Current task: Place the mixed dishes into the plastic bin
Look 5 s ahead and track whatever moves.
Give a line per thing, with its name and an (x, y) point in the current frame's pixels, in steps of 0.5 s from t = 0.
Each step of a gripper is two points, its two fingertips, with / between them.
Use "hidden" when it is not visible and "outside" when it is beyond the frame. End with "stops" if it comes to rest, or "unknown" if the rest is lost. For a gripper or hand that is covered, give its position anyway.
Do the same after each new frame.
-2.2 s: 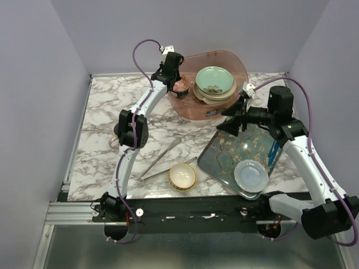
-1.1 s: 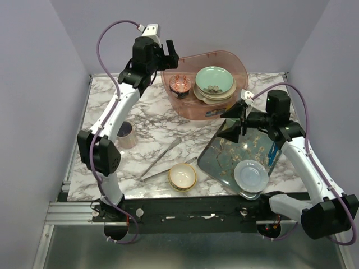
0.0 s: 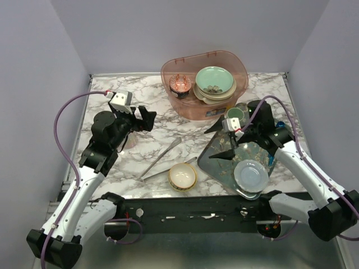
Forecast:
cream bowl: (182, 176) (182, 176) (182, 176) (182, 176) (181, 178) (181, 179) (180, 179) (184, 171) (191, 155) (194, 145) (194, 141)
robot's left gripper: (136, 108)/(155, 112) (135, 108)/(154, 113) (134, 108)/(154, 113) (132, 108)/(152, 112) (131, 107)/(151, 111) (131, 107)/(151, 111) (131, 107)/(151, 111) (130, 107)/(150, 111) (134, 108)/(153, 112) (145, 112)/(160, 112) (156, 125)/(170, 122)
robot's right gripper: (209, 156)/(204, 133) (197, 160)/(193, 139) (190, 172)/(184, 153) (180, 171)/(174, 157) (176, 170)/(173, 165) (173, 169)/(172, 167) (173, 168)/(173, 168) (177, 161)/(177, 161) (190, 140)/(190, 140) (194, 131)/(194, 131) (195, 128)/(195, 128)

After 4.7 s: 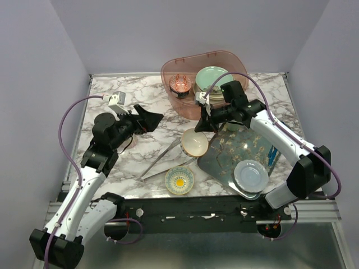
cream bowl: (194, 143) (194, 140) (195, 137) (196, 135) (196, 134) (194, 125) (190, 101) (186, 77) (184, 65) (184, 71) (185, 75)
robot's left gripper: (148, 116)/(162, 114) (162, 127)/(178, 126) (164, 130)/(183, 130) (170, 131)/(189, 133) (176, 132)/(184, 133) (179, 127)/(179, 127) (167, 113)/(167, 113) (164, 76)/(164, 76) (173, 64)/(173, 64) (173, 73)/(173, 73) (172, 76)/(172, 76)
robot's right gripper: (194, 130)/(194, 130) (196, 128)/(196, 128) (198, 125)/(198, 125) (199, 122)/(199, 122) (199, 121)/(199, 121) (199, 121)/(199, 121) (204, 124)/(208, 109) (208, 124)/(211, 109) (210, 122)/(213, 107) stops

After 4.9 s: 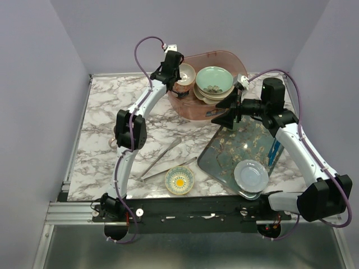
cream bowl: (185, 75) (185, 77) (182, 78) (179, 82) stops
yellow and blue patterned bowl: (179, 180) (179, 180) (179, 180) (179, 180) (179, 180) (179, 180) (179, 180) (179, 180) (179, 180) (183, 184) (187, 179)
robot's left gripper: (172, 75)/(172, 75) (171, 76)/(171, 76) (169, 76)/(172, 76) (168, 74)/(175, 73) (160, 58)/(177, 56) (155, 62)/(175, 61) (137, 107)/(156, 110) (124, 117)/(145, 120) (121, 117)/(142, 119) (123, 117)/(143, 119) (138, 118)/(156, 125)
robot's right gripper: (212, 120)/(216, 106) (212, 120)/(216, 106) (213, 120)/(217, 106) (213, 120)/(217, 106) (213, 120)/(217, 106) (210, 133)/(210, 114) (197, 173)/(193, 155) (194, 180)/(197, 169) (190, 181)/(193, 175) (189, 178)/(189, 177) (188, 171)/(188, 171)

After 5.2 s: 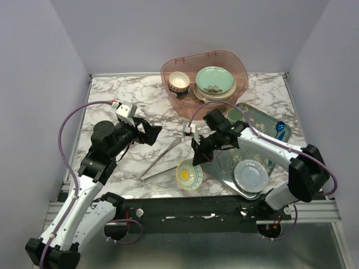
yellow and blue patterned bowl: (189, 175) (199, 153) (204, 144) (204, 143) (204, 143) (193, 130) (183, 88) (186, 68) (183, 69) (182, 73) (182, 76)
robot's left gripper: (145, 119)/(161, 126) (162, 127)/(176, 131) (183, 135)/(199, 140) (189, 137)/(193, 139) (190, 137)/(193, 138) (187, 131)/(187, 131) (170, 89)/(170, 89) (175, 65)/(175, 65) (172, 71)/(172, 71) (172, 74)/(172, 74) (171, 78)/(171, 78)
robot's right gripper: (193, 164)/(193, 164) (210, 139)/(210, 139) (212, 136)/(212, 136) (213, 135)/(213, 135) (214, 135)/(214, 135) (211, 139)/(217, 131) (216, 139)/(222, 126) stops

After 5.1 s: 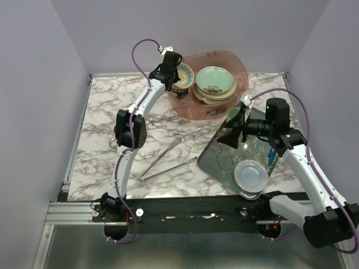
robot's left gripper: (171, 78)/(171, 78) (170, 77)/(173, 76) (163, 65)/(174, 62) (159, 61)/(175, 58) (144, 80)/(163, 78) (132, 114)/(150, 112) (123, 139)/(140, 131) (110, 125)/(128, 117) (108, 125)/(121, 126) (117, 130)/(120, 130) (120, 129)/(120, 129)
robot's right gripper: (217, 139)/(224, 126) (218, 138)/(224, 125) (219, 138)/(225, 125) (220, 139)/(225, 125) (220, 143)/(225, 126) (221, 144)/(225, 126) stops

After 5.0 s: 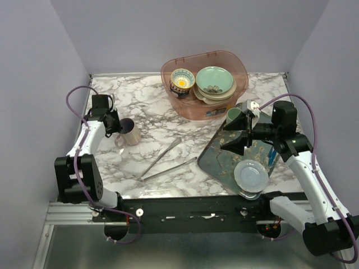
pink mug with dark interior: (128, 132) (136, 128) (176, 131) (190, 128) (196, 122) (201, 120) (201, 119) (199, 117) (199, 101) (200, 86) (202, 79)
robot's left gripper: (120, 129)/(120, 129) (127, 129)/(128, 129) (163, 131)/(164, 131) (179, 128)/(179, 128) (190, 122)/(190, 122) (192, 122)/(192, 122) (191, 121)/(192, 120) (188, 118)/(198, 110) (172, 111)/(192, 107) (140, 107)/(162, 111) (130, 117)/(151, 123)
robot's right gripper: (221, 146)/(223, 128) (219, 150)/(221, 130) (203, 134)/(209, 115) (200, 123)/(215, 110) (198, 121)/(213, 111) (206, 113)/(212, 109) (208, 109)/(208, 109) (206, 109)/(207, 109) (211, 96)/(211, 96) (206, 72)/(206, 72) (211, 71)/(212, 71)

